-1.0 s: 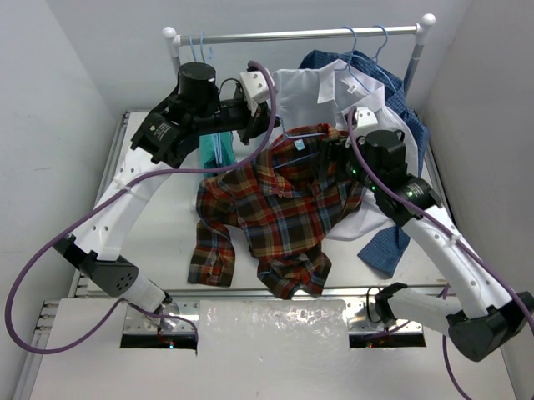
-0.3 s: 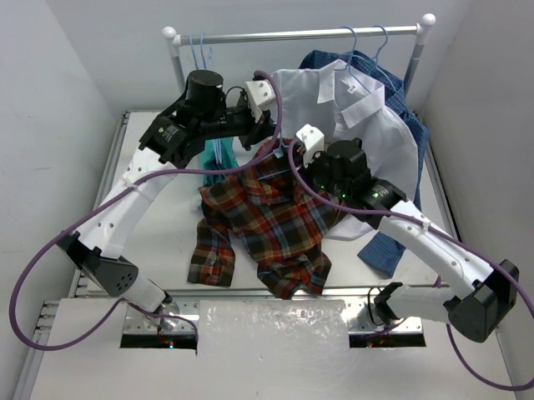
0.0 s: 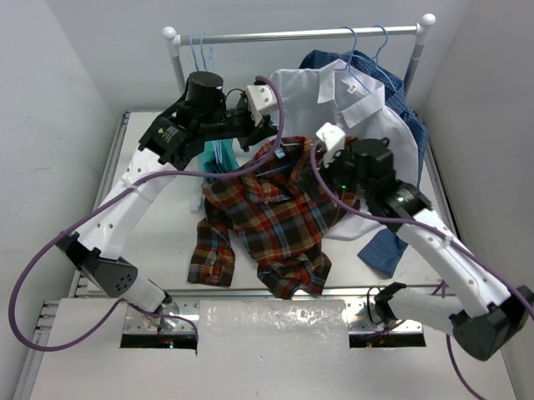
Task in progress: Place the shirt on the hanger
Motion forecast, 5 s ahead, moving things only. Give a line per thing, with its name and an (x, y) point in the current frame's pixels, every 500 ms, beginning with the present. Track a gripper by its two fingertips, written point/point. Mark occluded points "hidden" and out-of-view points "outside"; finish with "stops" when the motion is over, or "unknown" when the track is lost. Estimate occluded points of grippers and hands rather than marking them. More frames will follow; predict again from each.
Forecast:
red plaid shirt: (272, 213) (274, 220) (275, 222) (277, 224) (280, 219) (286, 183) (290, 148) (291, 150) stops
light blue wire hanger: (280, 158) (284, 167) (285, 170) (289, 175) (302, 169) (313, 118) (316, 69) (316, 73) (315, 81) stops
robot's left gripper: (278, 131)/(278, 131) (278, 150)/(278, 150) (281, 149)/(281, 149) (283, 136)/(287, 157) (254, 98)/(278, 126) (220, 135)/(246, 158) (213, 136)/(241, 159) (214, 142)/(241, 165) (217, 161)/(242, 183) (211, 196)/(232, 217) (203, 203)/(225, 221)
robot's right gripper: (300, 180)/(320, 159) (318, 174)/(330, 153) (314, 173)/(316, 169) (316, 196)/(316, 196) (328, 192)/(328, 192) (324, 140)/(324, 140) (325, 86)/(325, 86) (323, 111)/(328, 110) (333, 136)/(366, 125) (348, 230)/(377, 227) (356, 232)/(384, 237)

